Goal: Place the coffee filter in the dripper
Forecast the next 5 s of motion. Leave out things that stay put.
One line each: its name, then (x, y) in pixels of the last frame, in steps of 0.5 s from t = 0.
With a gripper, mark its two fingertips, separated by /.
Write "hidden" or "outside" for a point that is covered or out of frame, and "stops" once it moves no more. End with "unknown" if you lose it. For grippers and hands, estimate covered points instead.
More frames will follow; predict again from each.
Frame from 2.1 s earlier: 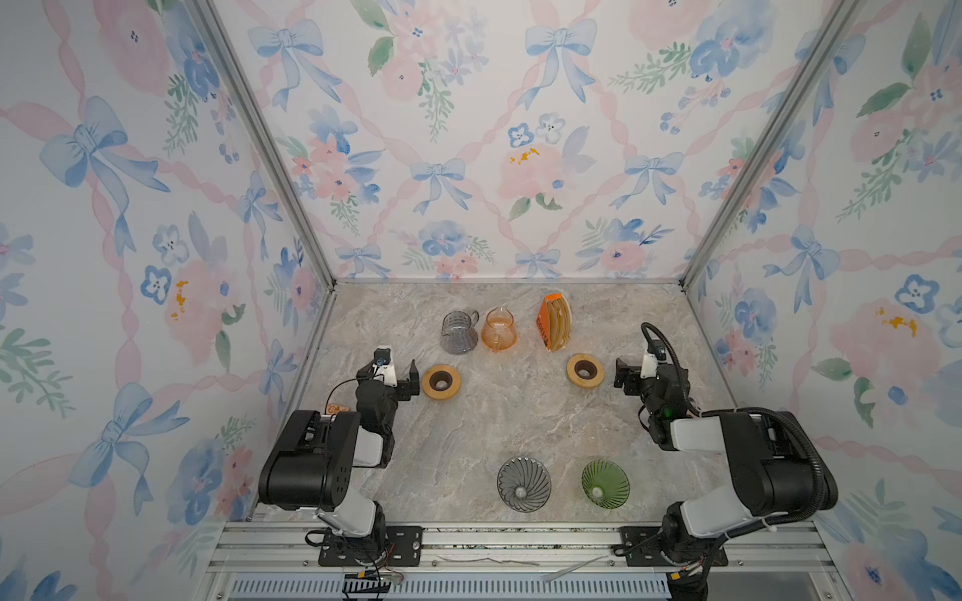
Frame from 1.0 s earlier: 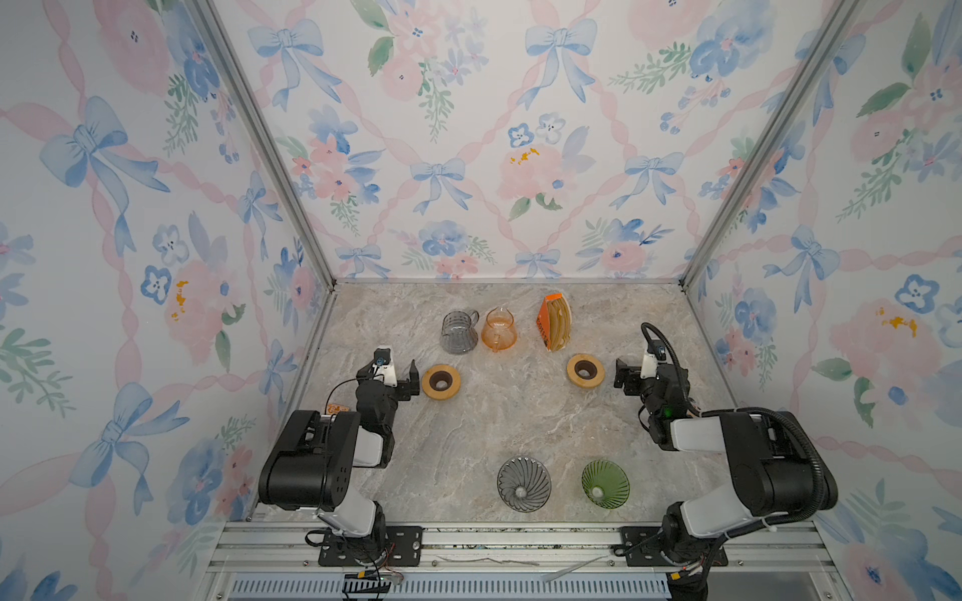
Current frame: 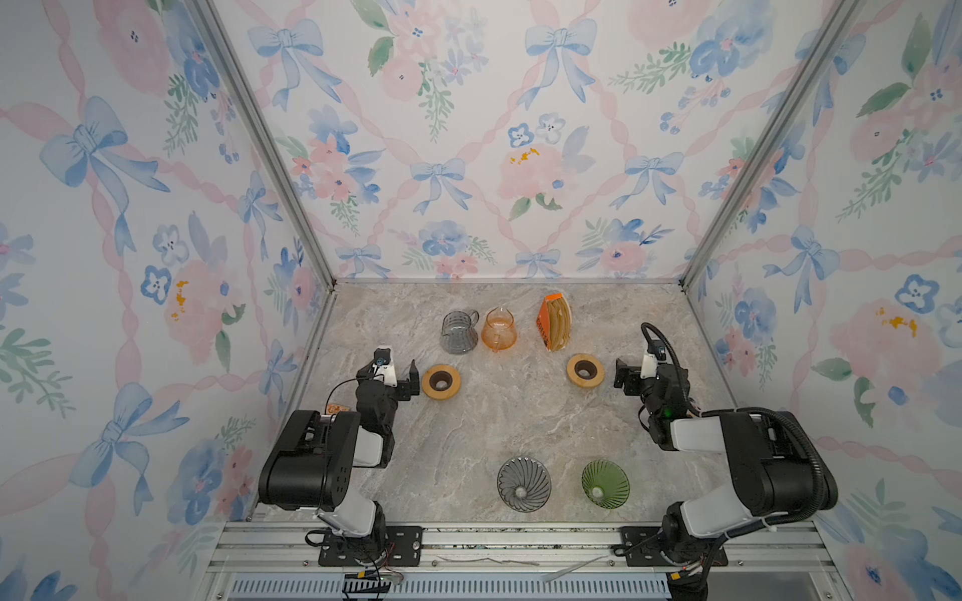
robot's left gripper: (377, 361)/(415, 363) (377, 361)/(415, 363) (377, 358)/(416, 359) (400, 350)/(441, 353) (436, 361)/(473, 365) (472, 353)/(507, 359) (491, 343)/(517, 347) (492, 341)/(511, 344) (491, 342)/(506, 345) stops
robot's right gripper: (618, 361)/(654, 362) (618, 361)/(654, 362) (621, 354)/(659, 356) (605, 346)/(644, 344) (612, 365)/(649, 370) (613, 382)/(649, 388) (604, 391)/(639, 395) (609, 397)/(645, 400) stops

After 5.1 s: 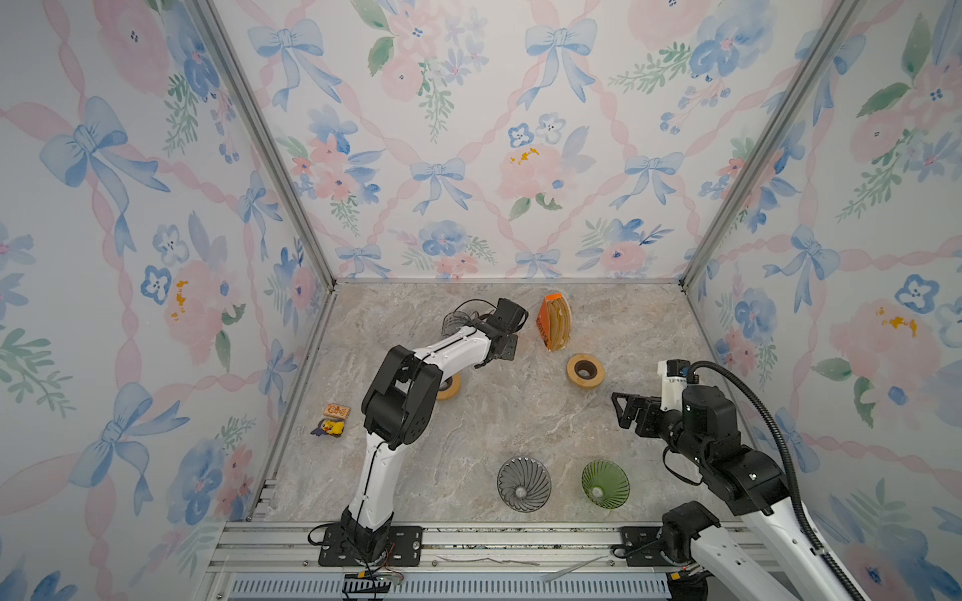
orange glass carafe: hidden (503, 334) (511, 344) (526, 367) (546, 394) (559, 407) (573, 420) stops
robot's left gripper: (493, 344)/(502, 346) (494, 345)/(500, 346) (497, 358)/(502, 360) (511, 377)/(517, 380) (527, 401)/(532, 405) (545, 419)/(550, 424) (556, 430)/(561, 436) (560, 433)/(567, 440) (559, 425)/(574, 439) (518, 408)/(555, 431) (489, 412)/(525, 427)
robot's right gripper: (612, 396)/(648, 400) (612, 396)/(648, 400) (613, 400)/(649, 404) (614, 403)/(651, 407) (617, 408)/(655, 412) (619, 411)/(657, 417) (620, 413)/(658, 419) (620, 414)/(658, 420) (615, 414)/(653, 420) (607, 388)/(640, 398) (603, 368)/(627, 377)

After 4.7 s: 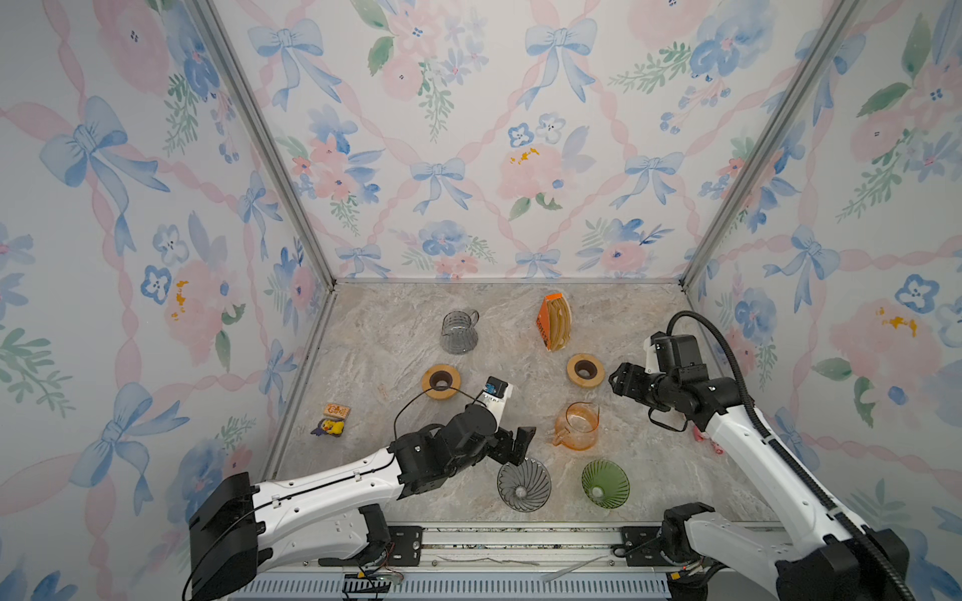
wooden ring holder: (585, 370) (585, 370) (585, 370) (585, 370) (585, 370) (585, 370) (585, 370) (585, 365) (592, 352) (591, 373) (586, 395)
robot's left gripper: (498, 412)/(535, 430) (496, 418)/(532, 433) (507, 417)/(542, 430) (511, 411)/(546, 424) (514, 409)/(549, 422) (515, 407)/(551, 418) (509, 402)/(545, 413) (510, 404)/(546, 414) (519, 411)/(553, 426) (522, 410)/(553, 425) (529, 416)/(559, 422)
robot's right gripper: (610, 378)/(638, 389) (597, 369)/(620, 378) (591, 366)/(611, 374) (588, 368)/(606, 375) (587, 371)/(603, 376) (588, 372)/(602, 377) (589, 372)/(601, 376) (590, 368)/(602, 372) (598, 354)/(610, 357) (595, 371)/(608, 373) (592, 397)/(605, 398)

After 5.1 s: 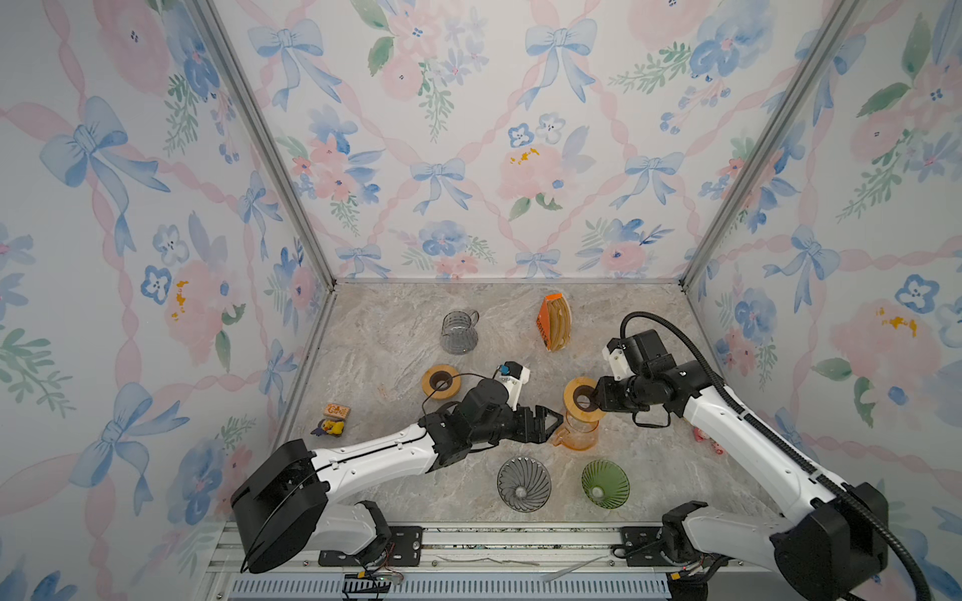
robot's right gripper: (591, 399)/(604, 400) (587, 406)/(601, 406) (586, 413)/(600, 413) (587, 414)/(601, 415) (587, 415)/(603, 416) (586, 416)/(605, 417) (586, 413)/(608, 414) (589, 408)/(612, 410) (590, 411)/(615, 412) (611, 435)/(638, 439) (613, 454)/(643, 461)

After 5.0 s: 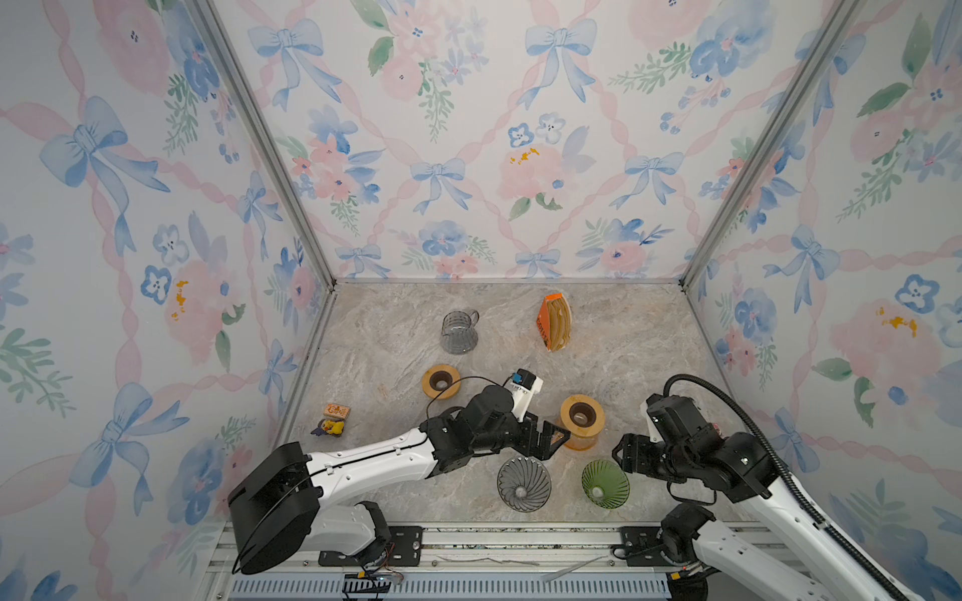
green ribbed dripper: (606, 484) (606, 484) (606, 484) (606, 484) (603, 479) (603, 475) (604, 472) (606, 465) (613, 458) (622, 451) (613, 428)
robot's right gripper: (613, 454)/(643, 461) (611, 471)/(639, 476) (607, 475)/(631, 480) (603, 478)/(622, 482) (605, 476)/(618, 479) (609, 473)/(619, 475) (613, 473)/(622, 474) (618, 469)/(622, 470) (629, 462)/(632, 463) (637, 454)/(639, 455) (628, 428)/(631, 428)

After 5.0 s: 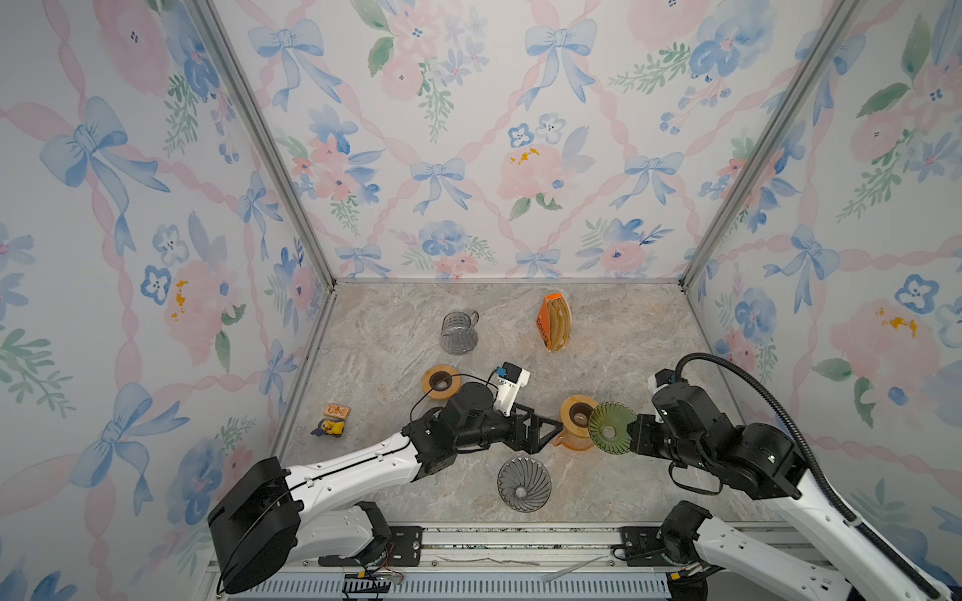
green ribbed dripper: (613, 428) (596, 408) (588, 401) stops
robot's right gripper: (628, 428)/(631, 428) (606, 406)/(609, 406) (600, 402)/(602, 402) (602, 407)/(605, 408) (601, 409)/(603, 410) (603, 410)/(605, 411) (601, 410)/(603, 411) (597, 409)/(607, 413) (600, 405)/(618, 411) (603, 403)/(623, 404) (579, 353)/(594, 353)

